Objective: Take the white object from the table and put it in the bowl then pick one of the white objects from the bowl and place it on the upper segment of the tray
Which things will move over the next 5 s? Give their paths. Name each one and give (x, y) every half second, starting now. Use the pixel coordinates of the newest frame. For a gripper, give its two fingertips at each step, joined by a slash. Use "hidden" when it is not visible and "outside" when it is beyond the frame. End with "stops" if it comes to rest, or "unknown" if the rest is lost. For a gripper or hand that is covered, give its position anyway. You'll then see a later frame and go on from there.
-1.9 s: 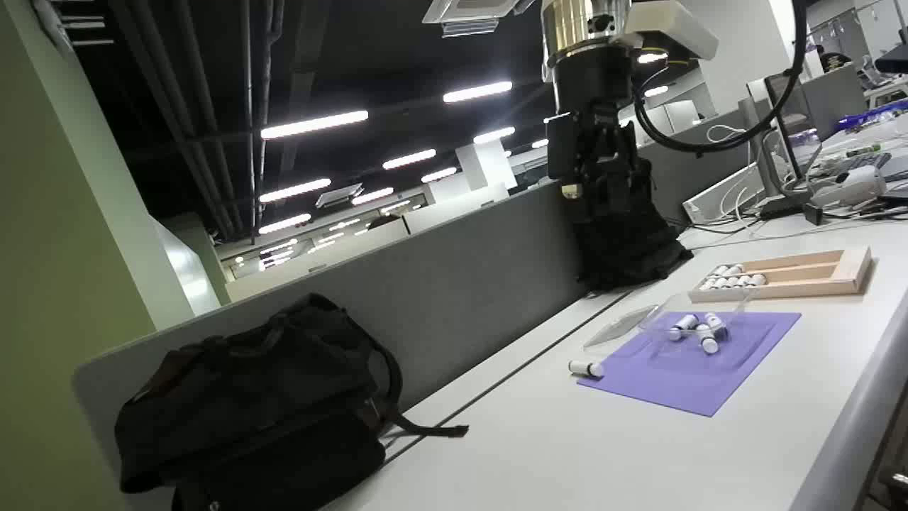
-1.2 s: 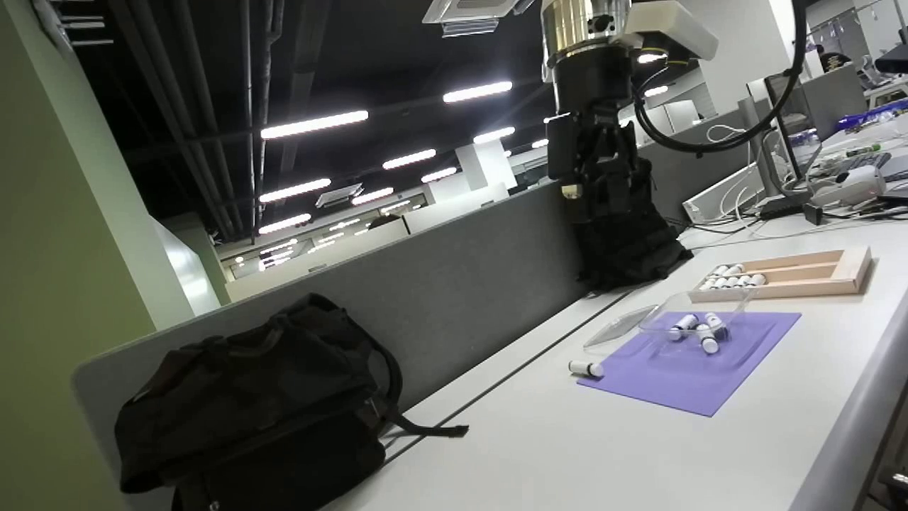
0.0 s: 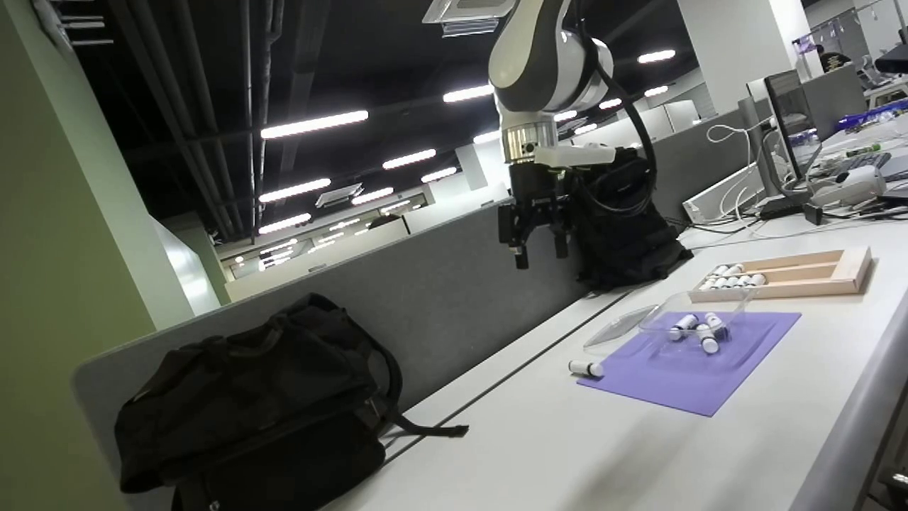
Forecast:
small white bottle: (586, 369) (586, 369) (586, 369) (586, 369) (586, 369) (585, 368) (584, 363) (578, 329) (581, 299) (635, 298) (683, 325)
gripper: (560, 258)/(525, 268) (561, 260)/(526, 271) (570, 294)/(539, 307) (577, 336)/(545, 352) (590, 356)/(558, 375) (598, 359)/(574, 375) (591, 366)/(582, 372) (562, 342)/(551, 346) (592, 299)/(581, 304) (650, 294)/(639, 302) (678, 296)/(660, 310)

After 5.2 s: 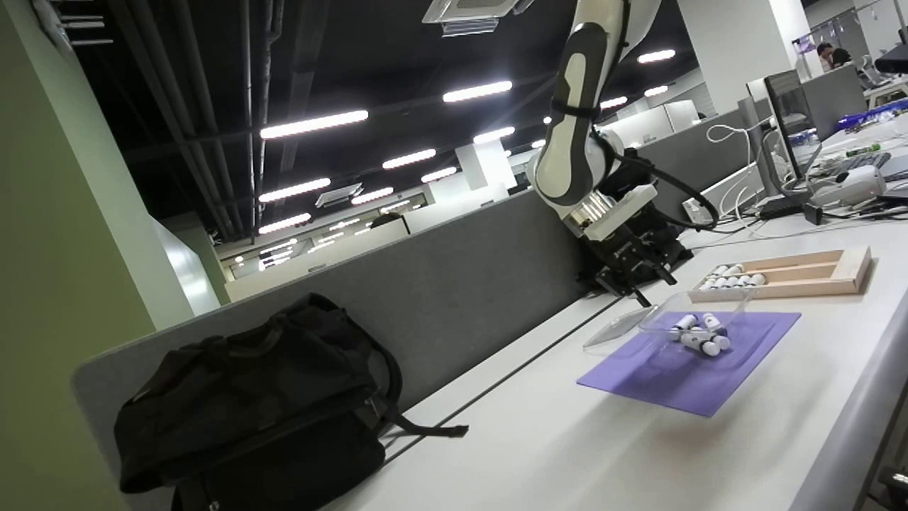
small white bottle: (711, 338) (711, 338) (711, 338) (711, 338) (707, 340) (707, 328) (711, 300) (714, 275) (714, 259) (717, 248) (723, 245)
gripper: (671, 285)/(649, 305) (670, 276)/(639, 304) (685, 278)/(653, 306) (718, 293)/(683, 319) (718, 319)/(681, 342) (711, 332)/(689, 345) (704, 316)/(694, 323) (712, 268)/(708, 276) (709, 254)/(707, 262) (712, 247)/(713, 255) (723, 239)/(729, 246)

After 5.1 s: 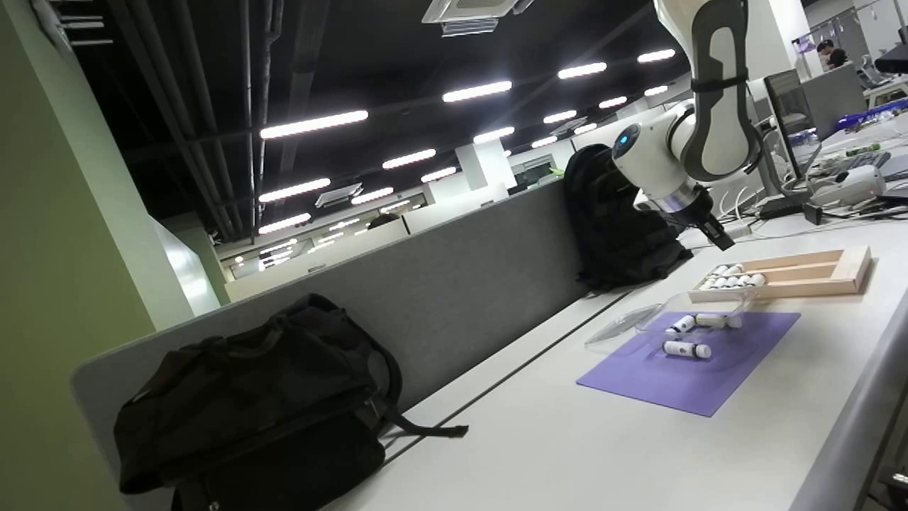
small white bottle: (725, 244) (732, 253) (749, 264) (766, 270) (771, 271) stops
gripper: (722, 240)/(728, 246) (716, 245)/(724, 250) (736, 267)/(747, 271) (758, 271)/(770, 275) (764, 275)/(777, 279) (766, 282)/(779, 286) (765, 282)/(777, 286) (761, 281)/(774, 284) (764, 280)/(778, 283) (765, 283)/(784, 286) (747, 271)/(788, 279)

